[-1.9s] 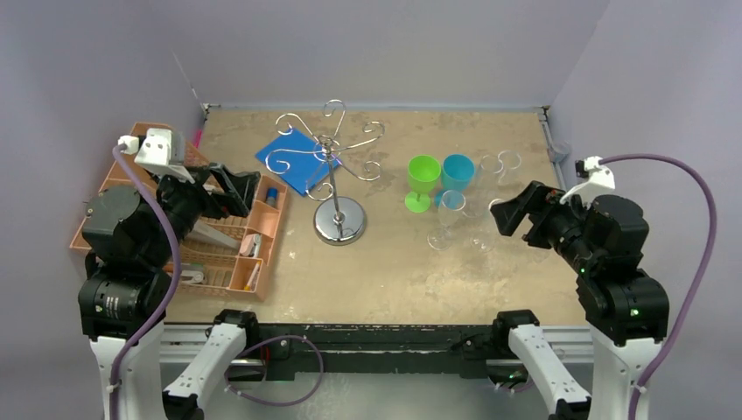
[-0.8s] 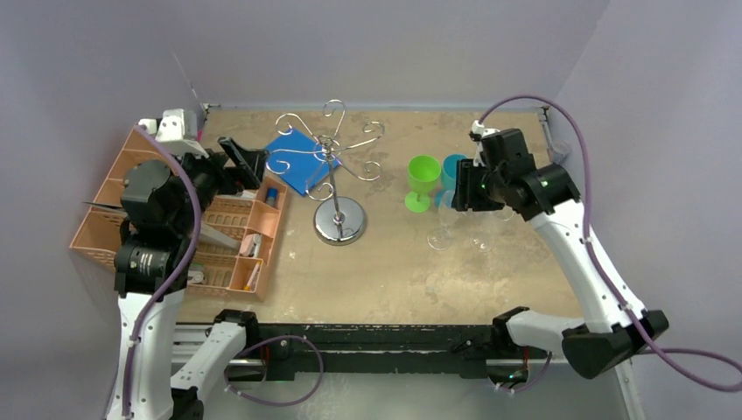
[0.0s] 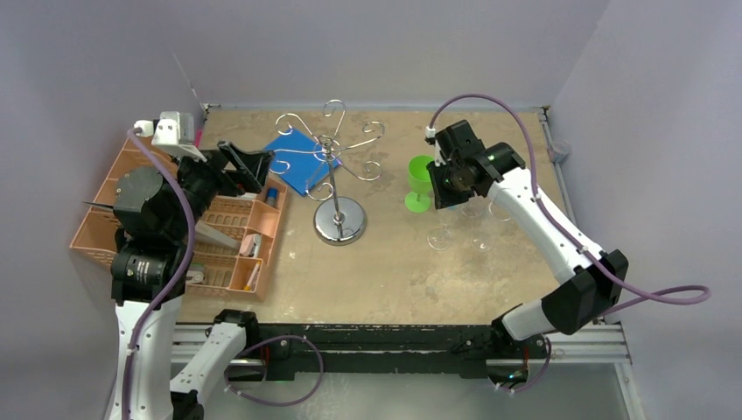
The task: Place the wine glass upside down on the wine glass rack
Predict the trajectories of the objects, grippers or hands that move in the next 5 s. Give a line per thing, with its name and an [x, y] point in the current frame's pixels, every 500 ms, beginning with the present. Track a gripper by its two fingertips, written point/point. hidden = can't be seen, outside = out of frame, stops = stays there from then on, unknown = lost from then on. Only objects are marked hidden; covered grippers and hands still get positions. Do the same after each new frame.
clear wine glass: [448, 218] [443, 219] [445, 209] [454, 186] [464, 144] [470, 115] [468, 109] [463, 108] [456, 111] [434, 130] [381, 173]
robot's left gripper: [236, 149]/[272, 150] [240, 153]/[275, 153] [277, 145]/[297, 145] [339, 138]/[350, 134] [390, 120]/[404, 106] [440, 115]/[453, 97] [452, 102]/[458, 91] [455, 94]/[456, 90] [448, 93]/[449, 90] [435, 101]/[438, 100] [390, 156]/[392, 159]
robot's right gripper: [437, 205]/[443, 204] [439, 207]/[439, 207] [450, 201]/[450, 201] [463, 186]/[463, 186] [471, 146]/[471, 146] [488, 134]/[488, 134] [479, 132]/[479, 132] [474, 137]/[474, 137] [467, 146]/[476, 141] [471, 178]/[495, 164] [474, 186]/[498, 173]

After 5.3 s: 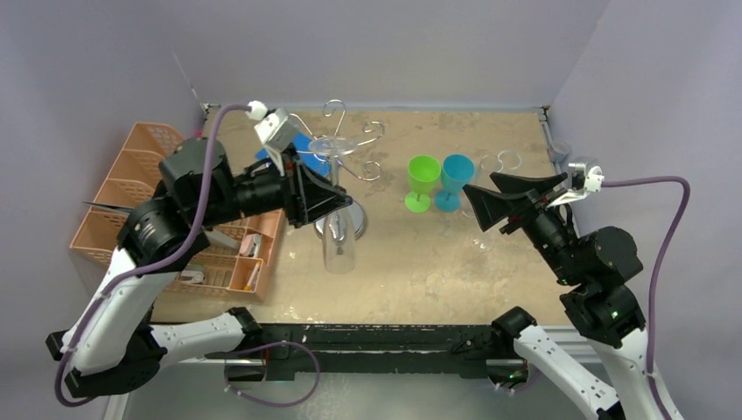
clear wine glass: [336, 208] [277, 205] [286, 206] [290, 199] [291, 194] [292, 190] [293, 186] [288, 180] [284, 175] [276, 171] [271, 173]
robot's left gripper: [347, 193]/[350, 197] [281, 194]/[286, 197] [296, 201]/[301, 204] [290, 184]/[295, 186] [294, 185]/[298, 187] [299, 186]/[303, 189] [297, 177]/[301, 179] [290, 169]/[294, 171] [287, 164]/[291, 166] [277, 158]/[282, 160] [272, 163]/[277, 165]
robot's right gripper: [465, 182]/[489, 171] [453, 175]/[477, 167] [452, 175]/[477, 166] [450, 174]/[475, 165] [446, 172]/[470, 164] [410, 176]/[431, 168] [389, 178]/[406, 173] stops

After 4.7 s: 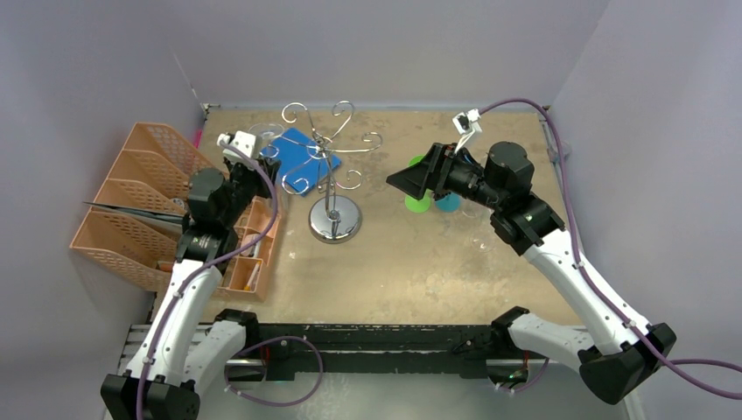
robot's left gripper: [274, 160]/[279, 161] [273, 165]/[278, 167] [280, 169]/[284, 170] [267, 175]/[283, 180] [236, 200]/[259, 200] [207, 211]/[243, 212] [238, 203]/[265, 212] [258, 190]/[281, 197] [257, 190]/[280, 196] [257, 193]/[279, 198] [282, 164]/[293, 169]
robot's right gripper: [389, 177]/[404, 174] [389, 177]/[404, 175] [390, 179]/[405, 176] [392, 179]/[407, 176] [409, 190]/[429, 187] [433, 194]/[461, 193] [438, 185]/[462, 187] [435, 175]/[449, 180] [438, 179]/[443, 182] [434, 186]/[434, 186] [447, 177]/[447, 177]

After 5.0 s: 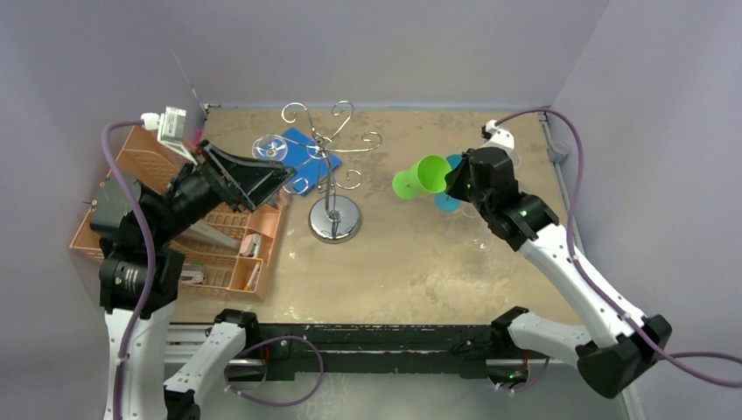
green wine glass: [423, 178] [437, 150] [445, 126] [432, 113] [420, 108] [417, 100] [421, 99] [382, 127] [374, 187] [357, 214] [365, 219]
robot's left gripper: [283, 162]/[293, 166] [303, 121]/[308, 112] [359, 115]/[367, 100] [393, 108]/[399, 91] [402, 91]/[404, 81] [401, 73]/[401, 71] [406, 64]/[406, 63] [375, 89]/[375, 90] [383, 161]/[383, 162] [366, 204]/[366, 206] [376, 212]/[376, 214]
robot's right gripper: [448, 176]/[448, 176] [475, 152]/[475, 152] [479, 134]/[479, 134] [465, 118]/[465, 118] [452, 114]/[452, 114] [450, 115]/[450, 115] [437, 131]/[456, 124] [446, 169]/[476, 153] [427, 187]/[453, 183] [407, 188]/[422, 193] [391, 185]/[397, 193]

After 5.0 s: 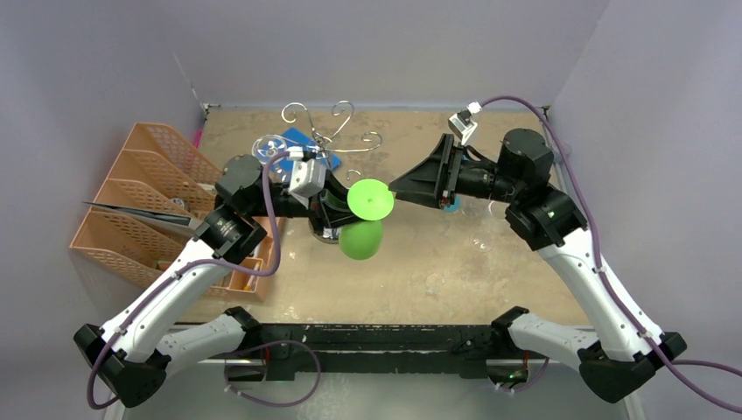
green wine glass: [365, 219] [366, 220] [369, 218] [375, 204] [404, 188] [405, 157] [389, 132] [360, 142] [363, 153] [380, 151] [387, 148]
robot's left gripper: [376, 212]/[376, 214] [377, 214]/[377, 215] [380, 211]/[380, 213] [372, 193]/[375, 215] [338, 187]/[350, 211] [289, 162]/[319, 179] [263, 159]/[296, 169] [268, 160]/[301, 168] [278, 150]/[310, 158] stops
robot's right gripper: [390, 185]/[396, 193] [386, 189]/[388, 194] [382, 195]/[382, 196] [388, 188]/[388, 188] [407, 174]/[407, 174] [400, 143]/[400, 143] [383, 118]/[383, 118] [355, 126]/[355, 126] [359, 137]/[359, 137] [375, 135]/[375, 135] [378, 129]/[379, 130]

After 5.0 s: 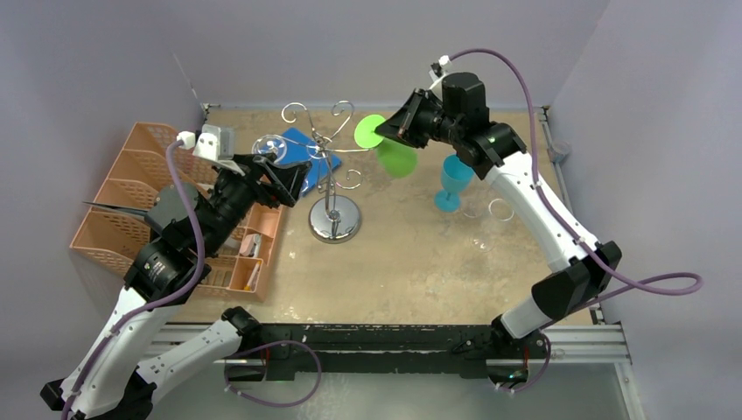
green wine glass: [387, 147] [375, 160] stops
blue wine glass: [454, 182] [454, 182] [454, 182] [454, 182] [454, 182] [452, 183] [451, 183] [448, 183] [447, 179] [451, 153] [462, 113]
robot's left gripper: [279, 154]/[310, 161] [280, 156]/[310, 163] [274, 160]/[306, 170] [283, 161]/[314, 174] [279, 161]/[311, 175] [281, 162]/[313, 176] [283, 163]/[314, 176] [289, 164]/[320, 177] [291, 164]/[321, 176] [314, 150]/[337, 152] [364, 134]/[373, 118]
robot's right gripper: [378, 129]/[379, 129] [380, 117]/[394, 127] [434, 136]/[455, 144] [439, 170]/[457, 172] [435, 170]/[448, 169] [438, 176]/[446, 175] [440, 173]/[444, 172] [437, 174]/[440, 174] [437, 174]/[437, 174] [451, 157]/[451, 157] [466, 129]/[466, 129]

